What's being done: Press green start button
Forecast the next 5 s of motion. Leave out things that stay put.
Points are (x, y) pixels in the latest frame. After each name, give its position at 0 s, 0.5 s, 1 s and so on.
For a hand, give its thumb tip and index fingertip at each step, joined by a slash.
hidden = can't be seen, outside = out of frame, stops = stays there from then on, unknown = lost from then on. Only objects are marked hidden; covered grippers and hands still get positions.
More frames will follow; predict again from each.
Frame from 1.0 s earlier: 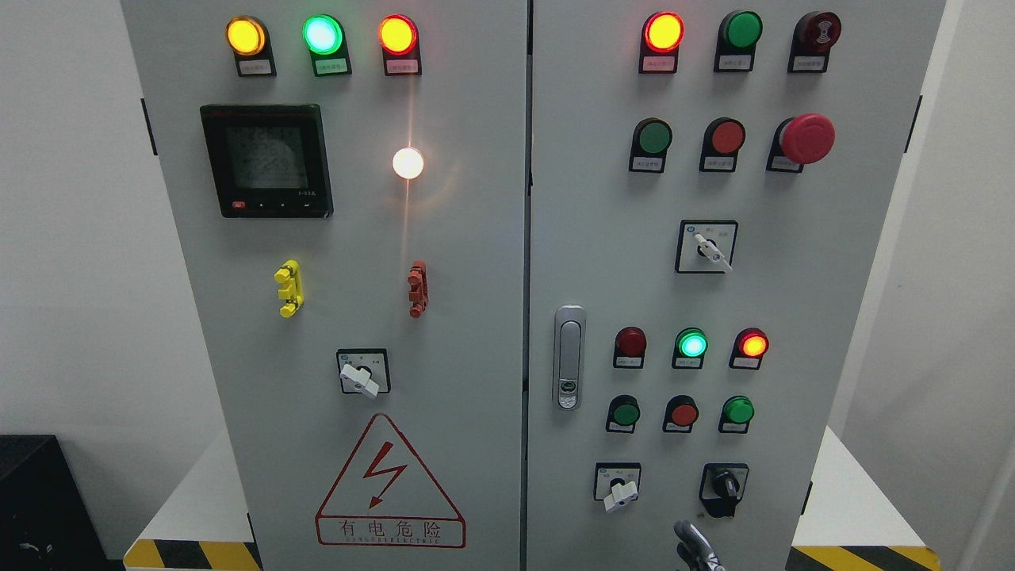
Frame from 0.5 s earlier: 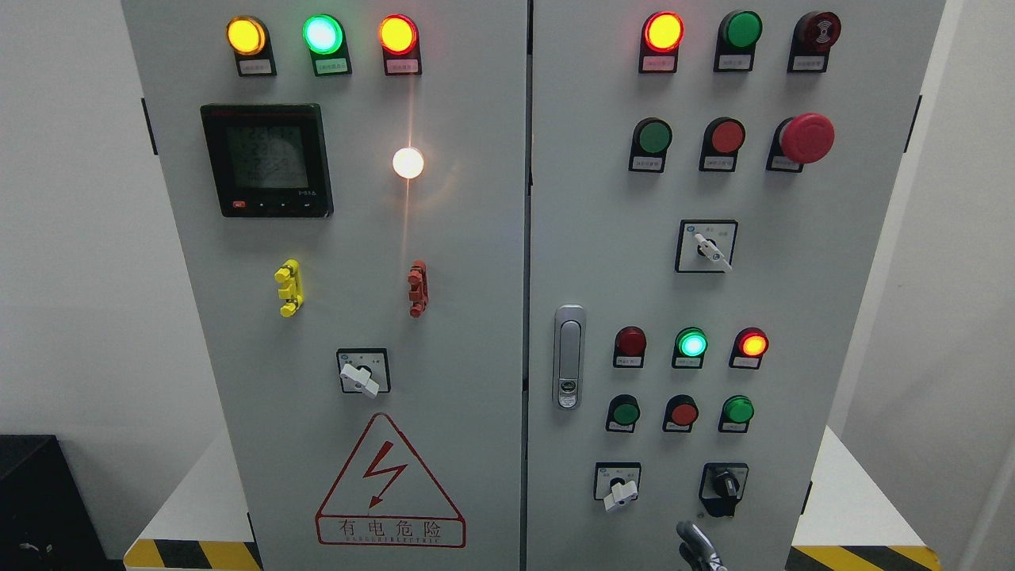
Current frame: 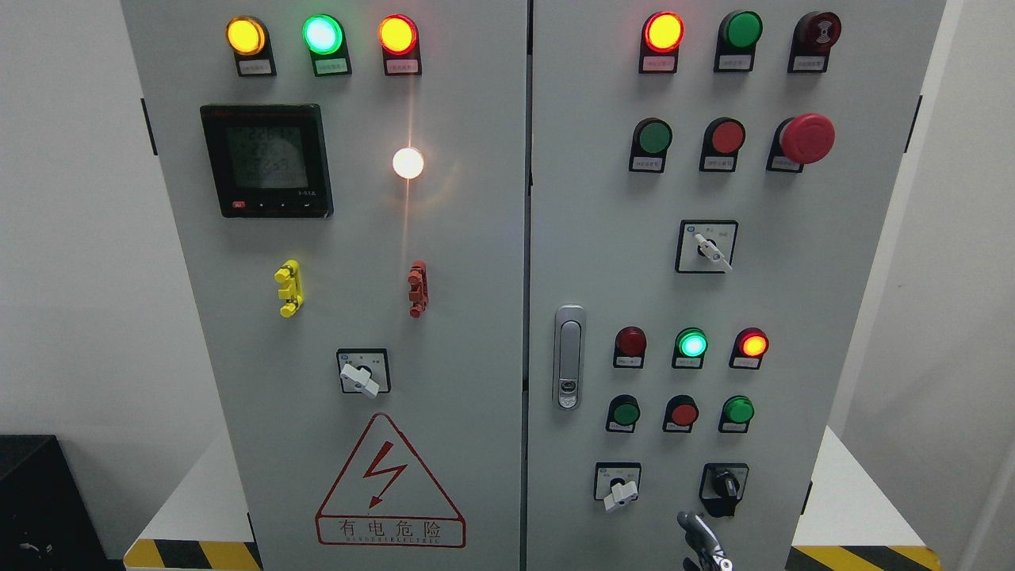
grey robot hand: (672, 569)/(684, 517) (663, 569)/(698, 509) (646, 569)/(689, 489) (629, 564)/(678, 466) (612, 546)/(669, 445) (606, 526)/(657, 430) (598, 508)/(643, 421) (592, 505)/(632, 416) (586, 502)/(624, 413) stops

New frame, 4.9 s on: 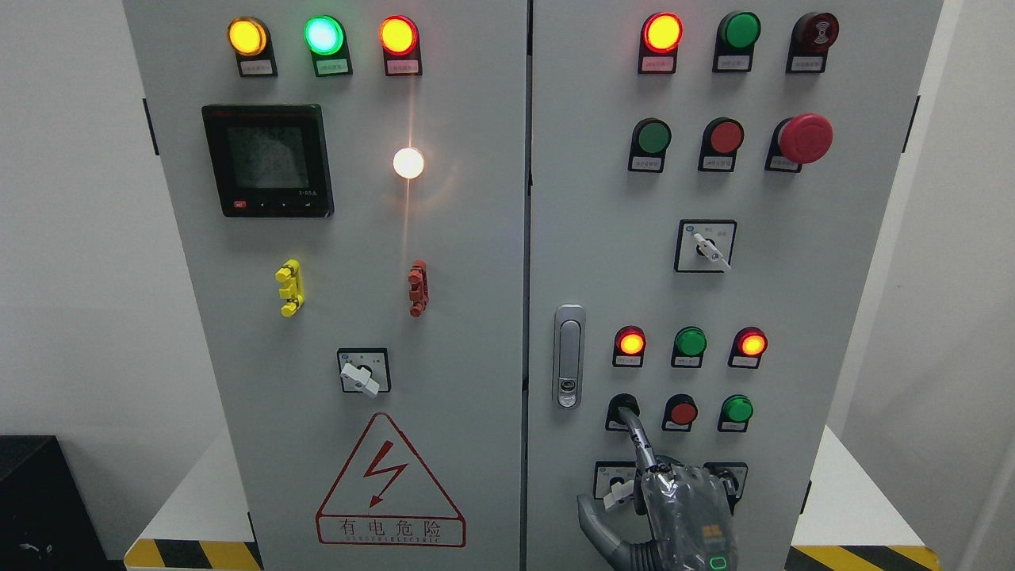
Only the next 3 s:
grey robot hand: (582, 498)/(622, 411) (587, 501)/(625, 412) (596, 518)/(641, 427) (604, 535)/(657, 443) (628, 545)/(684, 445) (656, 552)/(682, 454) (679, 557)/(674, 462)

